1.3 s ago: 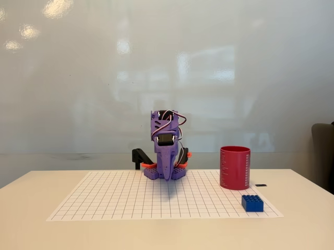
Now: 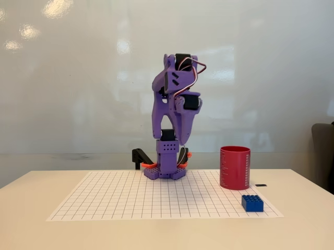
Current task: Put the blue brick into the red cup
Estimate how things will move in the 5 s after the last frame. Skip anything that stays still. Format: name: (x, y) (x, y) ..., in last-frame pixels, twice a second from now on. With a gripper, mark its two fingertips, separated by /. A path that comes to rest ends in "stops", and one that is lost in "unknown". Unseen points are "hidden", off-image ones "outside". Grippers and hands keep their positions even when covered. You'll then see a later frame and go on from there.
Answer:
blue brick: (253, 203) (253, 203) (253, 203) (253, 203) (253, 203) (253, 203) (253, 203) (253, 203) (249, 202) (244, 201) (236, 185)
gripper: (184, 145)/(184, 145) (223, 156)/(223, 156) (264, 164)/(264, 164) (271, 168)/(271, 168) (251, 177)/(251, 177) (247, 185)/(255, 186) (244, 190)/(279, 195) (240, 194)/(275, 200) (239, 197)/(275, 203) (235, 204)/(248, 207) (233, 203)/(245, 205)

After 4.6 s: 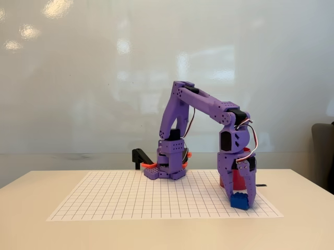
blue brick: (240, 201) (235, 181) (218, 131) (225, 122) (233, 129) hidden hidden hidden hidden hidden hidden
gripper: (235, 205)/(247, 207) (233, 195)/(244, 196) (212, 137)/(221, 130) (221, 126)/(230, 122) (231, 135)/(242, 133) (231, 138)/(243, 137) (230, 135)/(266, 129) (231, 138)/(233, 138) (236, 135)/(236, 135) (189, 108)/(189, 108) (159, 88)/(159, 88)

